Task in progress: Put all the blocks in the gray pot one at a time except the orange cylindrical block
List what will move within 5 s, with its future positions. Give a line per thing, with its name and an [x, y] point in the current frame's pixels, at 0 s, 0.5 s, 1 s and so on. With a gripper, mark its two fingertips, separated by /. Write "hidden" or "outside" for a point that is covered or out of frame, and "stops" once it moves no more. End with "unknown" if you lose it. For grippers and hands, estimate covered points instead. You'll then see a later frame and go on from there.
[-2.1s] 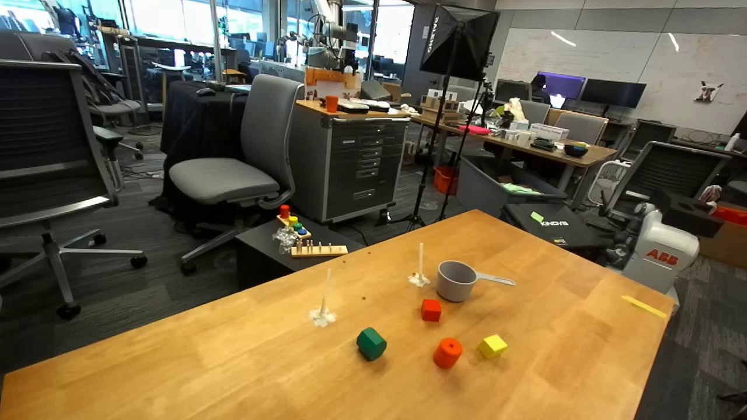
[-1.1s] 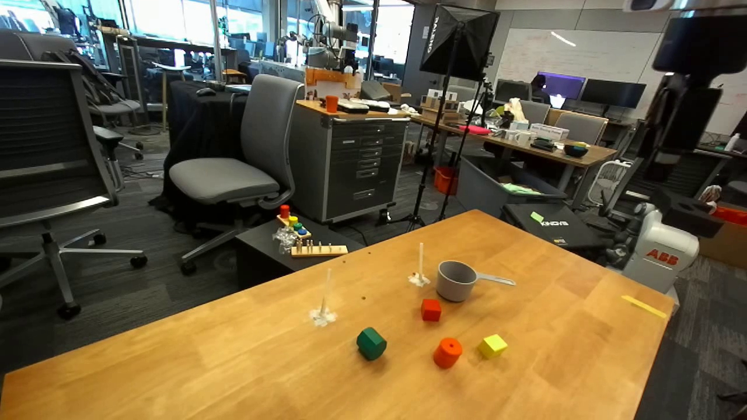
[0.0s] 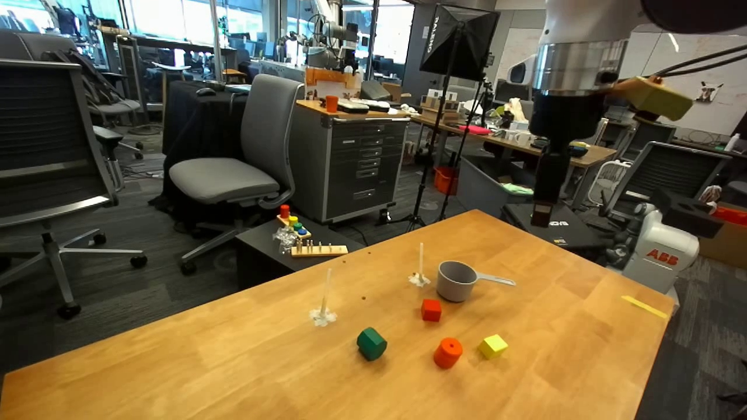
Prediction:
gripper: [545, 200]/[539, 224] [462, 270]/[450, 307] [439, 299]/[436, 340] [415, 253]/[392, 281] [406, 254]/[379, 279] [368, 275]/[327, 291] [357, 318]/[307, 329] [369, 293]/[318, 296] [401, 321]/[350, 322] [421, 339]/[370, 348] [432, 320]/[388, 342]

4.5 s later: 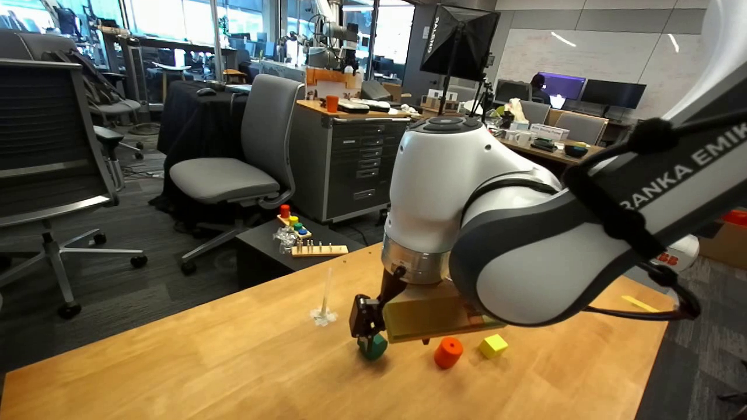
gripper: [421, 340]/[369, 347] [431, 322]/[387, 344] [413, 300]/[372, 320] [389, 318]/[348, 340] [373, 329]/[346, 342] [356, 335]/[354, 336] [363, 320]/[341, 325] [365, 321]/[315, 318] [377, 337]/[328, 325] [396, 328]/[343, 313] [402, 341]/[352, 323]

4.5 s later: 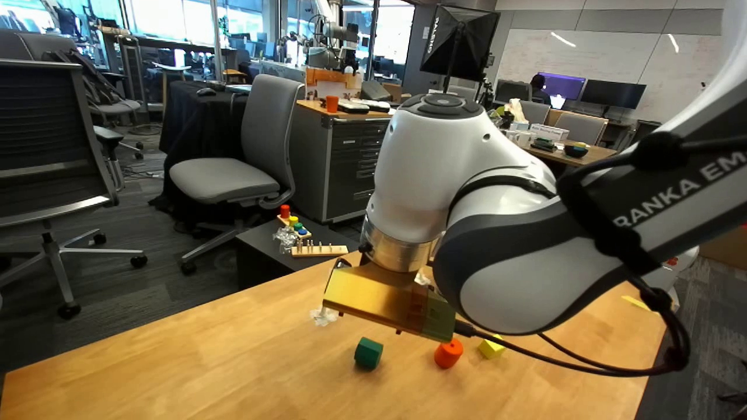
green hexagonal block: [368, 354] [368, 354] [368, 354] [368, 354] hidden hidden [381, 284] [436, 245] [465, 239] [479, 251] [451, 279]
gripper: [396, 328]/[343, 312] [403, 343]/[353, 324] [401, 354]/[351, 336] [392, 359]/[345, 341] [374, 359]/[351, 349] [372, 349]/[349, 341] [389, 292]/[367, 283] [442, 251]/[422, 243] [469, 247]/[450, 239] [487, 256]/[468, 248] [498, 256]/[462, 240]

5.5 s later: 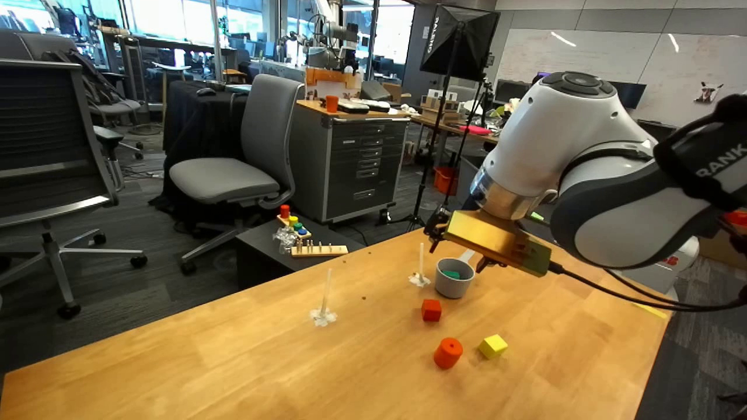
gripper: [476, 268]/[433, 250] [458, 294]/[411, 284] [470, 284]/[426, 276] [473, 291]/[430, 287] [466, 293]/[424, 291] [448, 296]/[406, 294] [456, 300]/[414, 299] [460, 301]/[423, 301] [447, 301]/[430, 301] [456, 298]/[418, 295] [436, 309]/[394, 299]

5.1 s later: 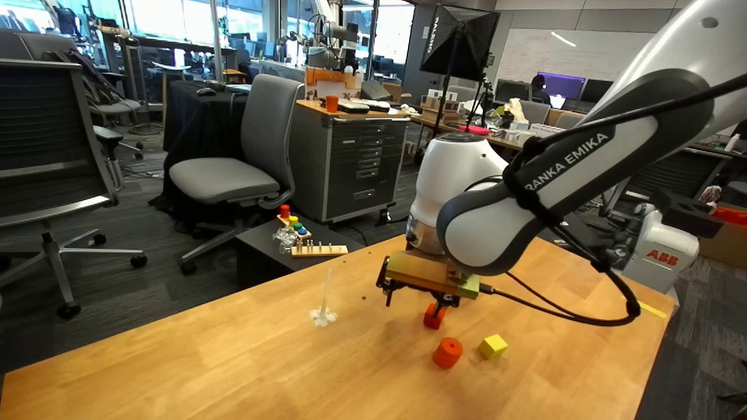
red cube block: [434, 316] [432, 319] [430, 321] [428, 323] [428, 323] [428, 323] [428, 323] [419, 309] [407, 293] [438, 250] [471, 241]
gripper: [433, 316]/[390, 305] [425, 318]/[381, 303] [434, 325]/[389, 308] [454, 320]/[409, 302] [456, 323]/[412, 306] [457, 326]/[413, 309] [452, 328]/[410, 312] [428, 329]/[408, 322] [415, 304]/[398, 298] [444, 259]/[427, 253] [480, 250]/[463, 244]

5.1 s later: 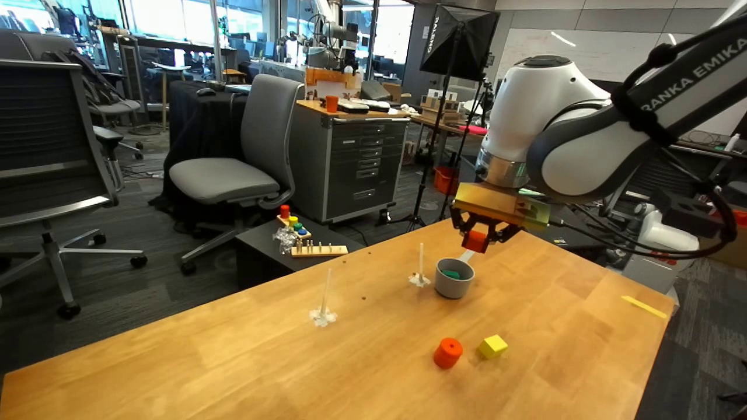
red cube block: [475, 240] [465, 270] [454, 275] [454, 275] hidden [454, 275] stops
gripper: [482, 250]/[465, 245] [489, 247]/[462, 239] [488, 253]/[446, 241] [472, 290]/[426, 272] [468, 313]/[425, 285] [483, 308]/[438, 278] [495, 316]/[450, 284] [493, 318]/[454, 280] [499, 332]/[473, 287] [505, 349]/[488, 301] [508, 362]/[494, 313]

